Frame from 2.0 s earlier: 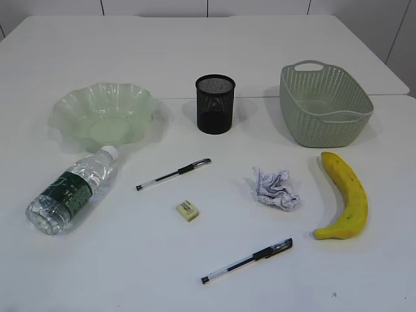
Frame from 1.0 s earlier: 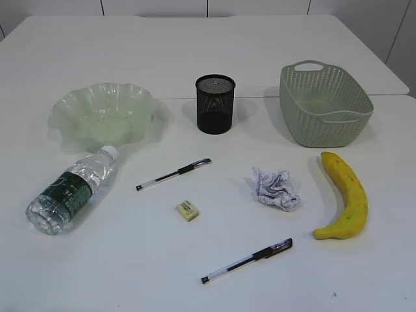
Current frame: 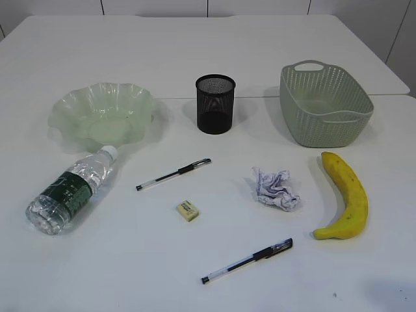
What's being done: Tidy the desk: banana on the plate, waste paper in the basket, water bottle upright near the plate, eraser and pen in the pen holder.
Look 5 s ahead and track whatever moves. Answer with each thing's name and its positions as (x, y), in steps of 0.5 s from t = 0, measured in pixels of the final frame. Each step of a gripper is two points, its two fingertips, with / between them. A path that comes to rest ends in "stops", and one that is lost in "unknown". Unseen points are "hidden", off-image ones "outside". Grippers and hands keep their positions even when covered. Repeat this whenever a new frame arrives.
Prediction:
robot's right gripper: outside outside outside (398, 142)/outside (357, 121)/(390, 125) (343, 136)/(374, 138) (340, 164)/(370, 165) (336, 175)/(365, 177) (334, 173)/(363, 174) (332, 169)/(361, 170) (328, 167)/(356, 169)

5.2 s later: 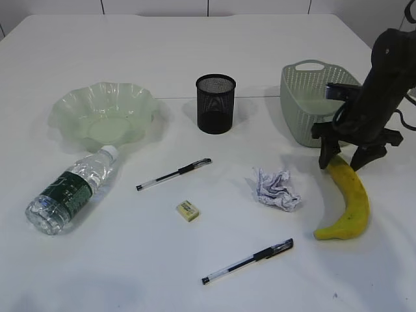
yellow banana: (348, 198) (348, 198) (349, 198) (349, 198) (350, 186) (341, 164) (330, 154) (331, 140) (331, 120) (315, 94) (300, 65)
green woven plastic basket: (325, 105) (325, 105) (325, 105) (325, 105) (325, 105) (322, 103) (320, 101) stops
robot's right gripper: (324, 167)/(351, 170) (331, 177)/(360, 177) (339, 177)/(356, 177) (340, 178)/(356, 178) (345, 178)/(360, 178) (334, 145)/(348, 146) (322, 135)/(336, 137) (324, 123)/(338, 126) (324, 101)/(338, 104) (305, 68)/(318, 73) (285, 26)/(295, 31)

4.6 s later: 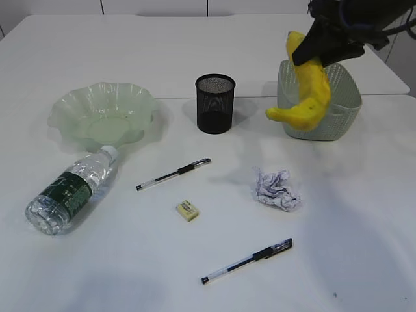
yellow banana: (309, 86) (297, 57) (284, 38) (268, 36) (253, 34) (212, 17) (177, 1) hidden hidden hidden hidden
robot's left gripper: outside outside outside (28, 16)/outside (72, 5)/outside (78, 1)/outside outside outside outside outside outside
robot's right gripper: (298, 61)/(309, 65) (283, 11)/(292, 17) outside/(286, 5) outside outside outside outside outside outside outside outside

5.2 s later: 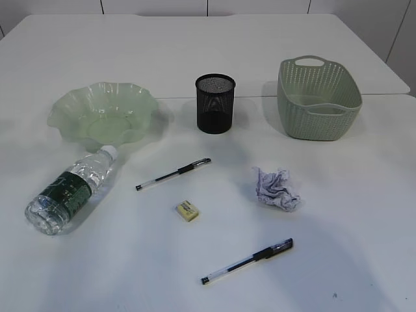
yellow banana: hidden hidden hidden hidden hidden hidden hidden hidden hidden (83, 3) (72, 4)

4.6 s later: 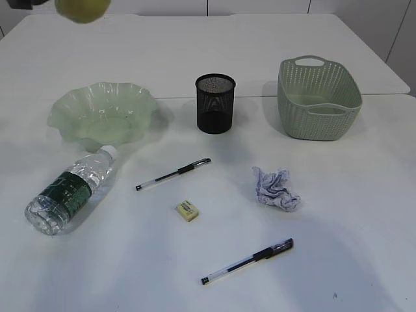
yellow banana: (83, 3) (71, 4) (63, 9) (66, 26) (68, 43) (79, 51) (87, 69) (90, 86) (84, 87) (85, 92) (89, 97)
robot's left gripper: outside outside outside (52, 17)/(67, 21) (56, 42)/(71, 45) (69, 53)/(83, 56) (76, 75)/(90, 77) (78, 90)/(92, 92) (71, 92)/(85, 93) (74, 98)/(87, 99) (75, 100)/(88, 100)

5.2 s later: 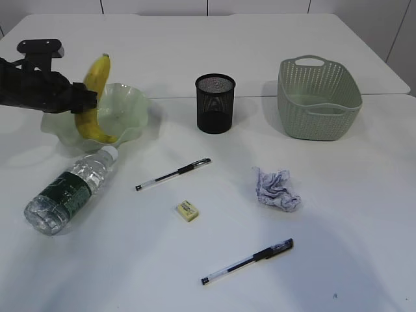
yellow banana: (93, 101) (103, 107) stops
robot's left gripper: (74, 99)/(90, 99) (76, 99)/(94, 98) (96, 58)/(111, 56) (108, 42)/(120, 40) (108, 24)/(116, 22) outside outside outside stops
robot's right gripper: outside outside (199, 5)/(223, 0) (218, 30)/(241, 22) (224, 47)/(248, 42) (221, 79)/(246, 75) (234, 93)/(260, 88) (245, 131)/(270, 126) (254, 131)/(281, 126) (254, 130)/(282, 127) (269, 155)/(298, 150)

